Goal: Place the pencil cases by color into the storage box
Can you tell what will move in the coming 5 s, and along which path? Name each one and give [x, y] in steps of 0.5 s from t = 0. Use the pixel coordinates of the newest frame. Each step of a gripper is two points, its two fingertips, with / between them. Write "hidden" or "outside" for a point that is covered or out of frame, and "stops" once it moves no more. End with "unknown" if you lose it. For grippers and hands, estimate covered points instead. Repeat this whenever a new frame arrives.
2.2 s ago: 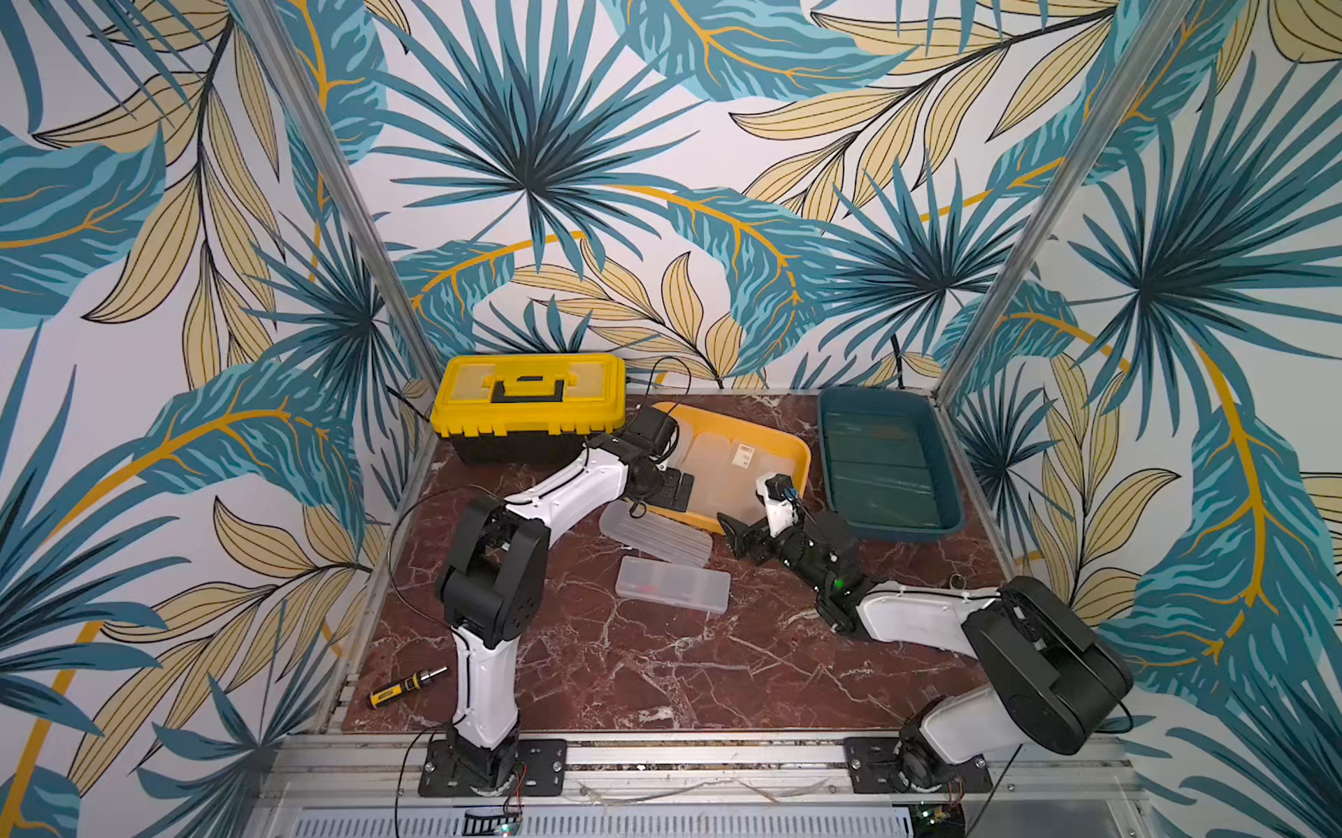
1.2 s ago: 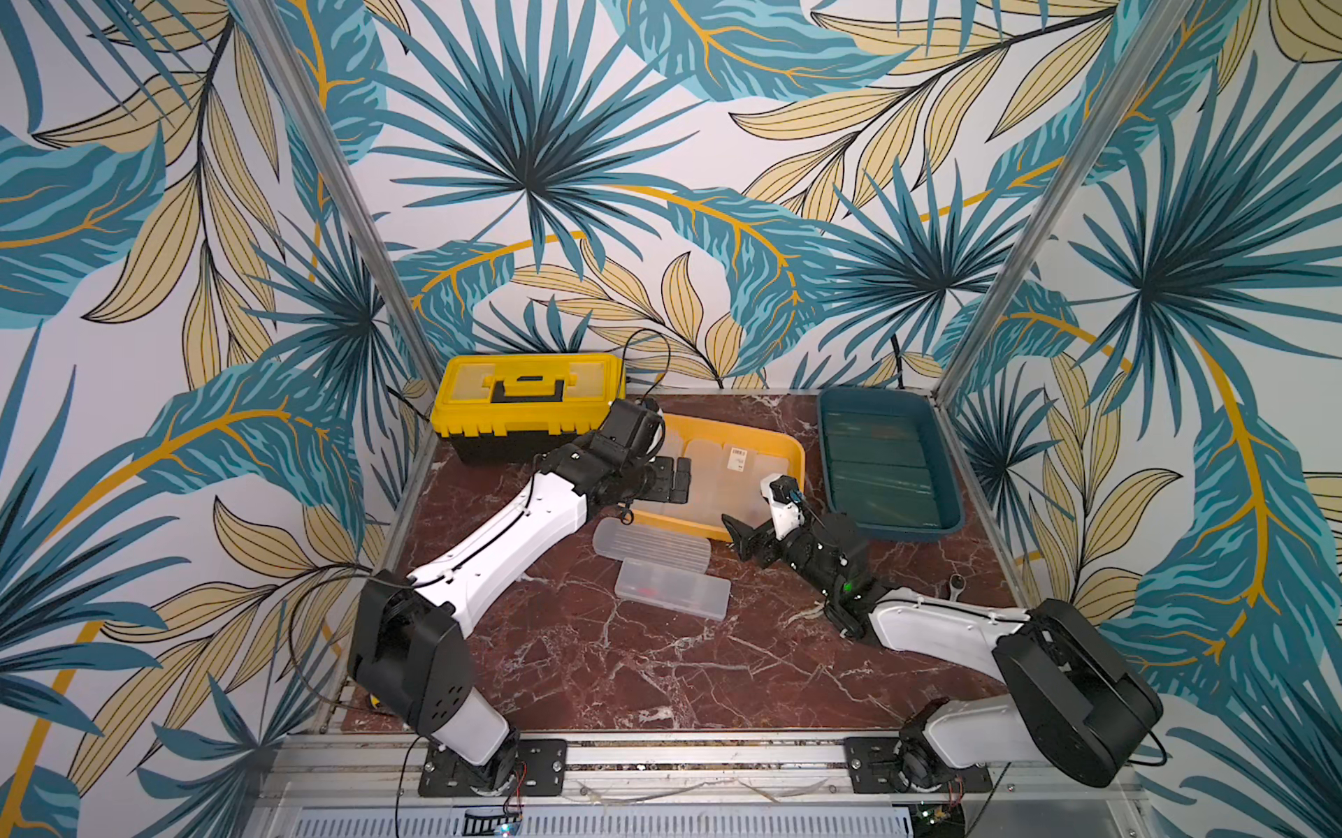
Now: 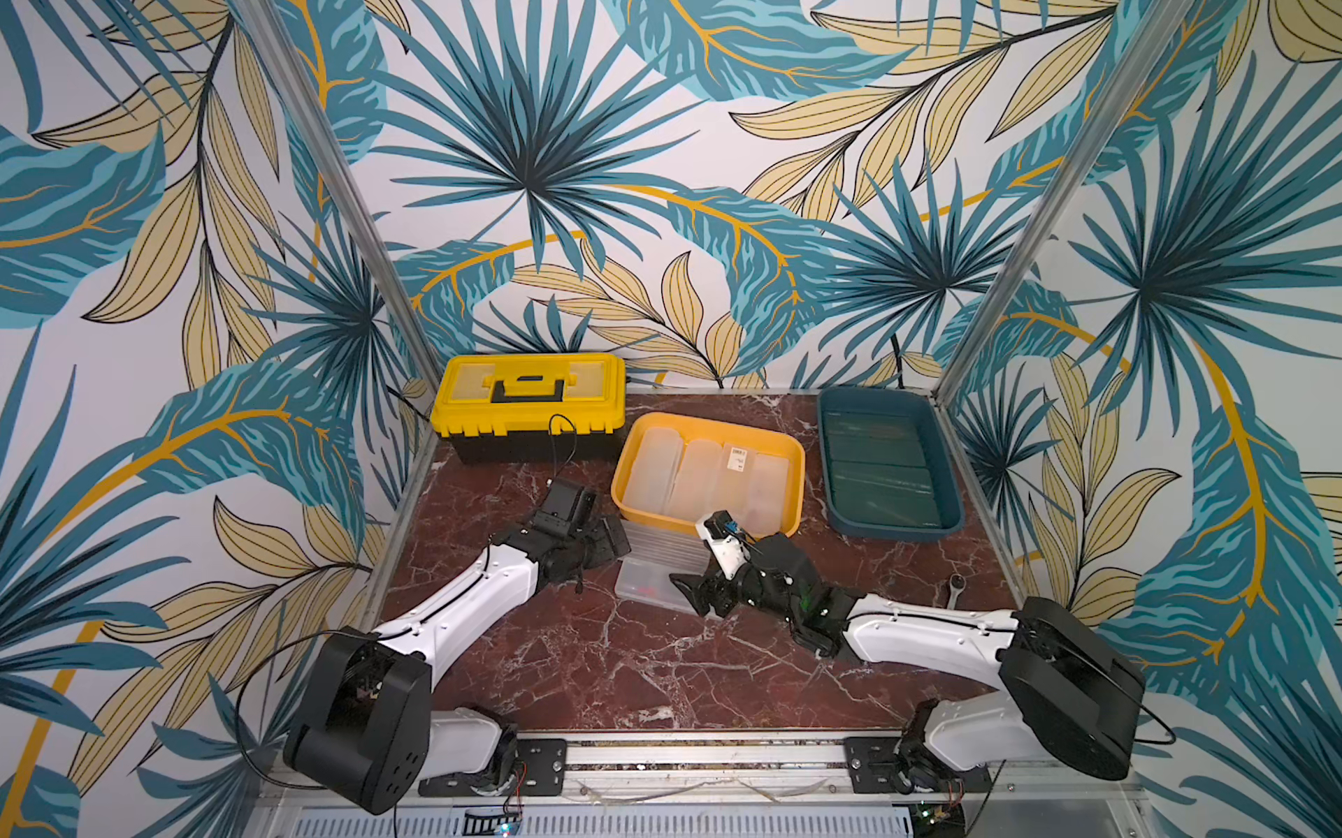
translucent rectangular pencil case: [673, 587] [673, 587] [671, 587] [671, 587] [671, 587] [670, 587] [669, 587] [669, 587] [667, 586] [679, 560] [710, 505]
robot's left gripper: [577, 560]/[624, 539] [577, 549]/[624, 531] [580, 549]/[627, 540] [597, 546]/[646, 545] [624, 528]/[670, 538] [612, 518]/[659, 526] [595, 514]/[642, 516] [595, 514]/[642, 516] [579, 512]/[628, 510] stops
robot's right gripper: [672, 576]/[703, 545] [692, 599]/[718, 559] [698, 617]/[720, 575] [700, 618]/[721, 577] [703, 622]/[723, 581] [702, 614]/[721, 574] [698, 618]/[716, 579] [696, 623]/[713, 584] [700, 625]/[714, 591] [707, 612]/[725, 579] [727, 553]/[757, 531]

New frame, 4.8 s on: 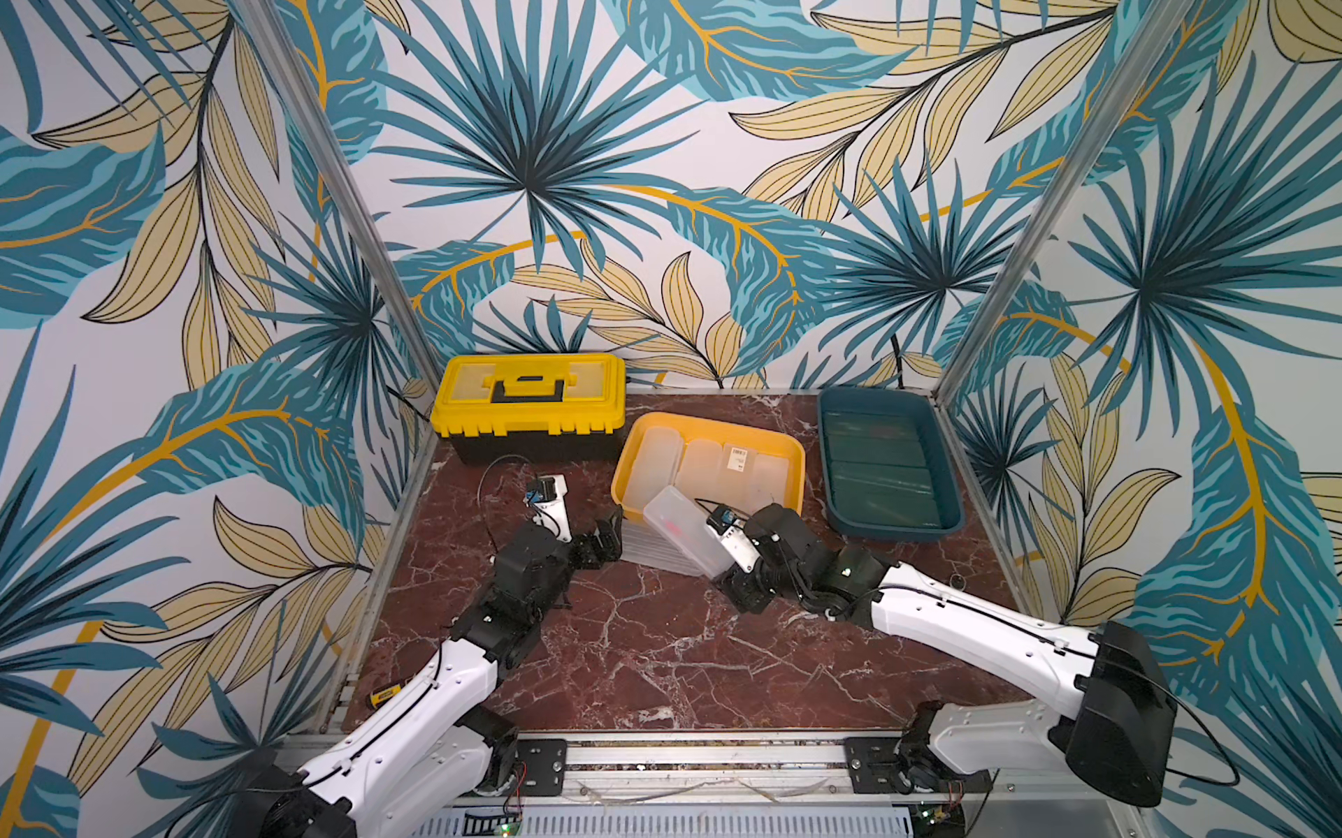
translucent rectangular pencil case: [692, 532] [736, 465] [753, 464] [770, 463] [770, 470] stops
robot's left gripper: [570, 511]/[619, 508] [588, 512]/[636, 517] [616, 532]/[662, 549] [649, 532]/[690, 561] [651, 528]/[692, 558] [647, 523]/[689, 552] [644, 521]/[687, 549] [627, 516]/[675, 534] [579, 527]/[627, 522] [587, 551]/[629, 539] [593, 546]/[633, 535]
robot's right gripper: [715, 582]/[740, 553] [734, 511]/[769, 500] [751, 491]/[786, 491] [756, 493]/[790, 494] [752, 497]/[785, 499] [750, 499]/[785, 502] [747, 500]/[786, 504] [749, 482]/[792, 483] [695, 547]/[737, 540] [681, 552]/[721, 550] [684, 555]/[723, 552]

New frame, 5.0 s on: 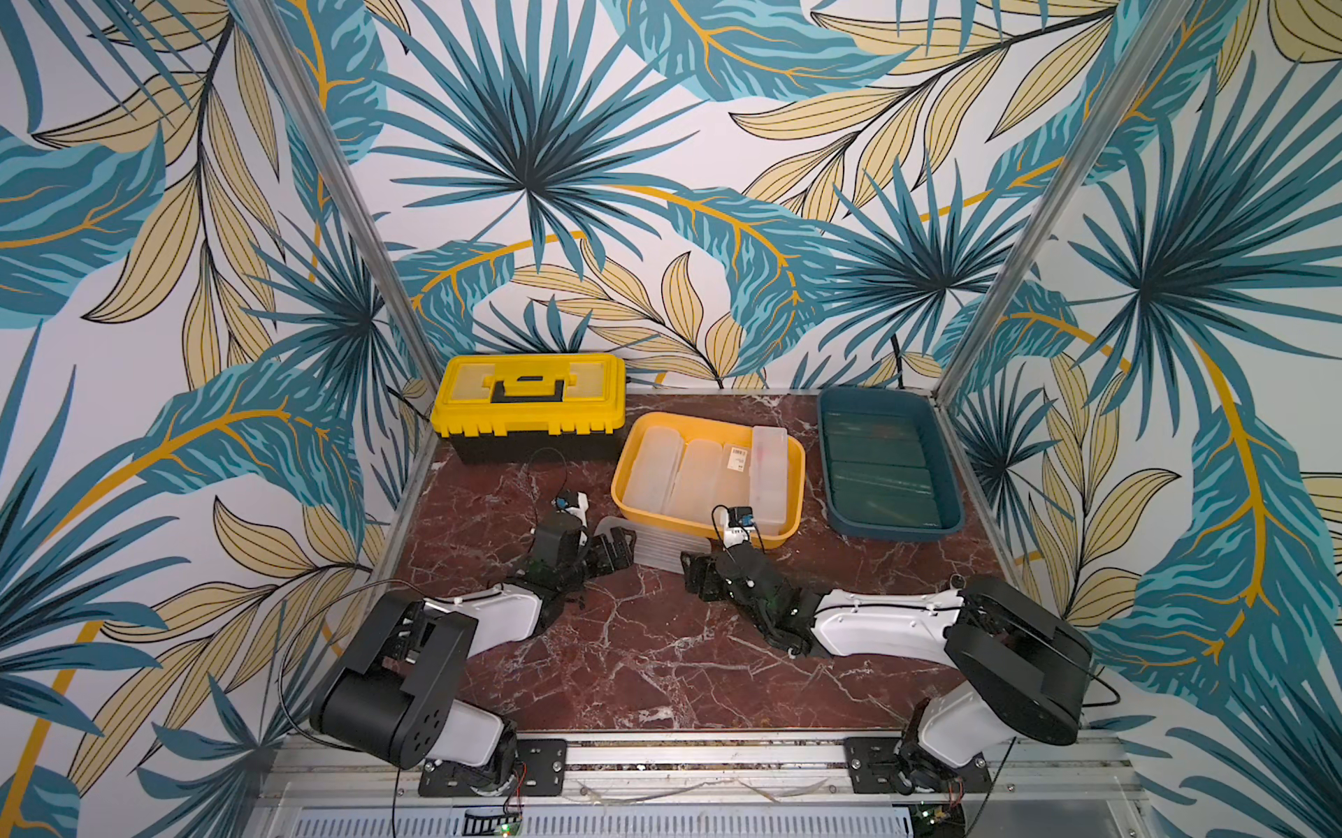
translucent rounded pencil case: [652, 545] [652, 545] [650, 545] [644, 544] [635, 542] [624, 541] [623, 541] [617, 541] stops
robot's left gripper: [593, 546]/[633, 535] [586, 534]/[627, 522] [584, 535]/[625, 522] [585, 545]/[626, 531] [582, 536]/[622, 521] [581, 530]/[620, 514] [561, 512]/[600, 493] [544, 541]/[587, 520] [539, 542]/[583, 522] [533, 538]/[577, 516] [526, 529]/[570, 507]
robot's right gripper: [684, 555]/[723, 552] [680, 556]/[718, 556] [672, 564]/[709, 564] [663, 556]/[700, 556] [654, 562]/[690, 560] [618, 606]/[656, 592] [639, 592]/[680, 573] [638, 588]/[673, 560] [640, 583]/[674, 555] [625, 579]/[658, 550] [621, 574]/[649, 550]

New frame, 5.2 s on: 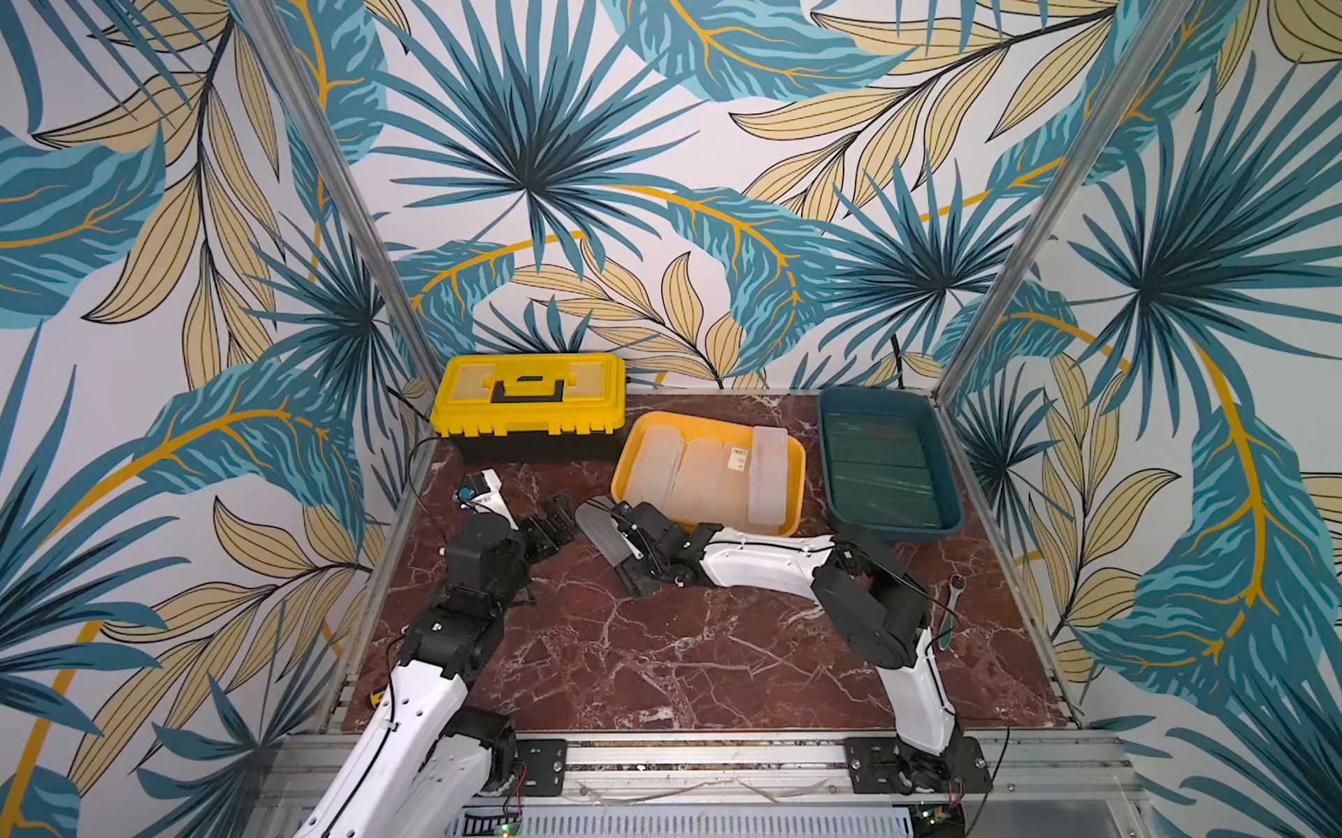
translucent rounded pencil case: [608, 538] [614, 519] [662, 478] [705, 456] [706, 468] [698, 472] stops
robot's left gripper: [521, 518]/[566, 495] [509, 494]/[556, 472] [549, 445]/[599, 437] [612, 467]/[659, 472] [615, 475]/[662, 481] [612, 476]/[660, 481] [611, 476]/[658, 481] [601, 472]/[650, 475] [598, 471]/[649, 474] [599, 472]/[649, 475] [623, 494]/[670, 498]
robot's right gripper: [623, 576]/[652, 553] [617, 577]/[649, 556] [655, 512]/[692, 504] [704, 489]/[742, 493] [705, 501]/[743, 506] [693, 490]/[729, 497] [682, 485]/[717, 494] [679, 493]/[713, 503] [671, 494]/[708, 503] [680, 470]/[721, 481] [753, 479]/[794, 492]

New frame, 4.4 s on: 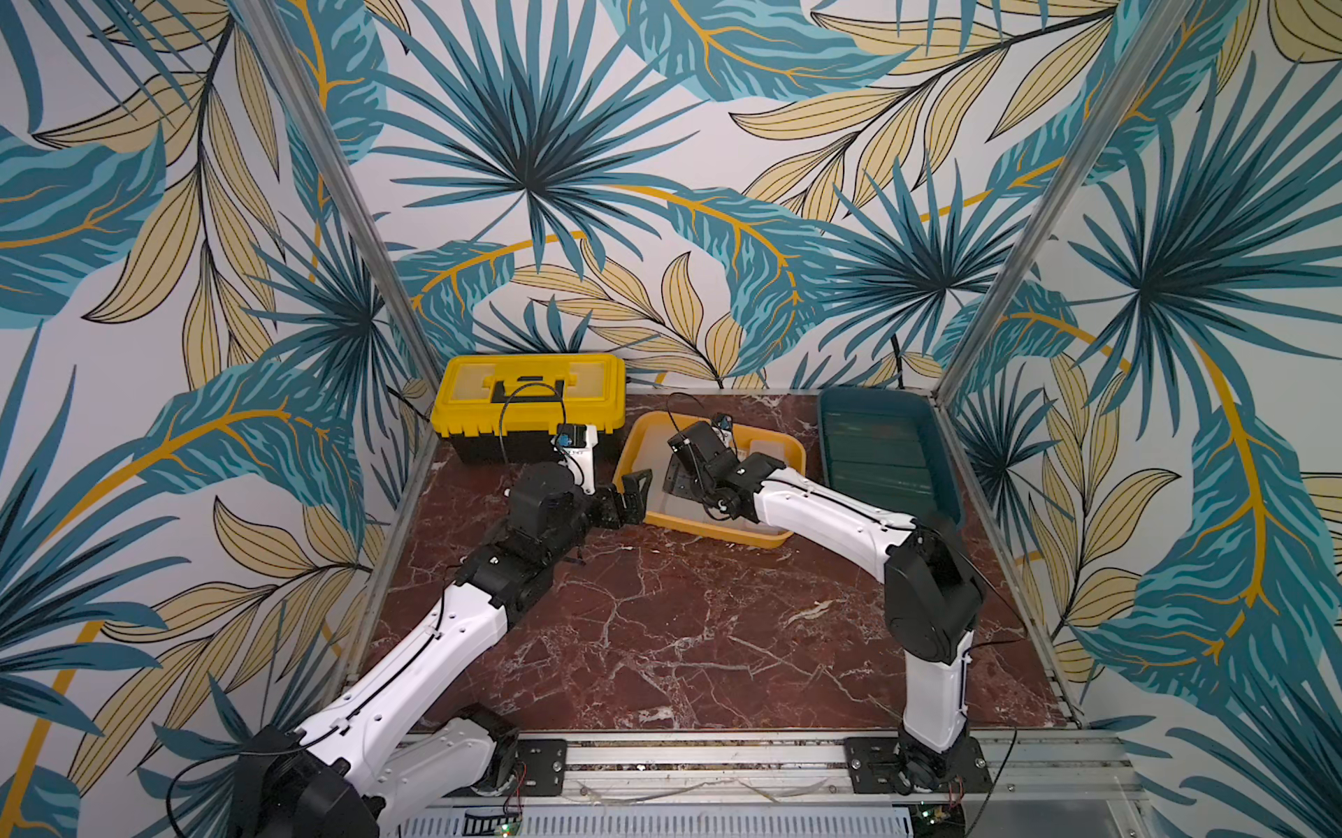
robot's left gripper: [599, 471]/[649, 474] [614, 488]/[662, 491] [646, 486]/[692, 495] [614, 442]/[667, 449] [484, 473]/[541, 460] [481, 503]/[532, 490] [502, 500]/[553, 496] stops
robot's right gripper: [673, 473]/[714, 483] [742, 469]/[783, 483] [796, 475]/[841, 484] [857, 481]/[914, 486] [894, 495]/[952, 510] [883, 496]/[936, 510] [873, 497]/[925, 507] [859, 504]/[910, 511] [856, 498]/[906, 503] stops

